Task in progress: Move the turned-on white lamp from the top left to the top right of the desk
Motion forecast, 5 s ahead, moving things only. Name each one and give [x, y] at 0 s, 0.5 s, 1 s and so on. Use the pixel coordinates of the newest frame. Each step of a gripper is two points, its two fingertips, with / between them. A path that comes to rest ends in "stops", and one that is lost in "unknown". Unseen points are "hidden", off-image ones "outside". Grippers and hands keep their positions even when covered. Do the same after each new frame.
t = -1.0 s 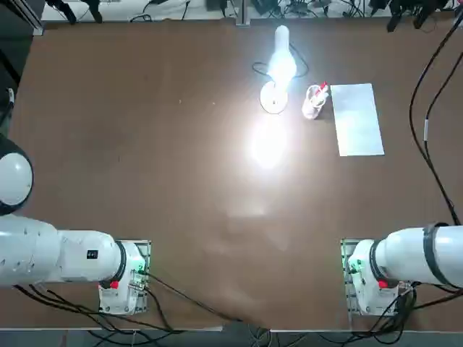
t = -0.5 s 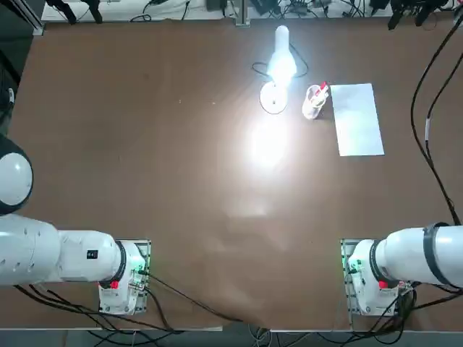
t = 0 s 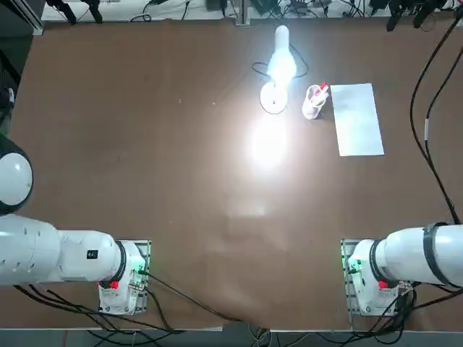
lit white desk lamp: [278, 72] [278, 72] [278, 72] [278, 72] [278, 72] [278, 72] [278, 68] [279, 62] [280, 56] [312, 48] [356, 40]
right gripper: [389, 30]/[417, 27] [374, 25]/[401, 25] [321, 26]/[347, 25] [284, 37]/[310, 36] [276, 42]/[300, 42] [273, 41]/[294, 41] [274, 35]/[293, 36] [276, 29]/[294, 29] [277, 22]/[295, 23] outside outside

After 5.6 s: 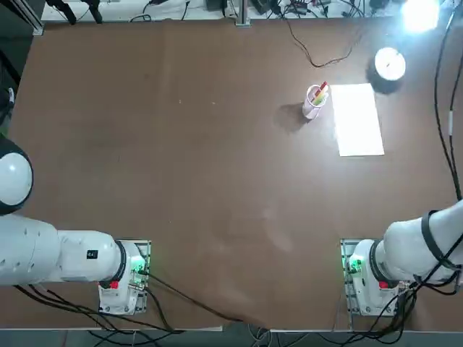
lit white desk lamp: [409, 29] [409, 31] [409, 34] [405, 36] [401, 38] [399, 39] [398, 41] stops
right gripper: outside outside [427, 2]/[443, 4] [422, 4]/[439, 7] [418, 7]/[434, 10] [415, 8]/[431, 11] [414, 10]/[430, 13] [412, 12]/[430, 14] [412, 9]/[435, 12] [424, 7]/[450, 10] [436, 7]/[461, 9]

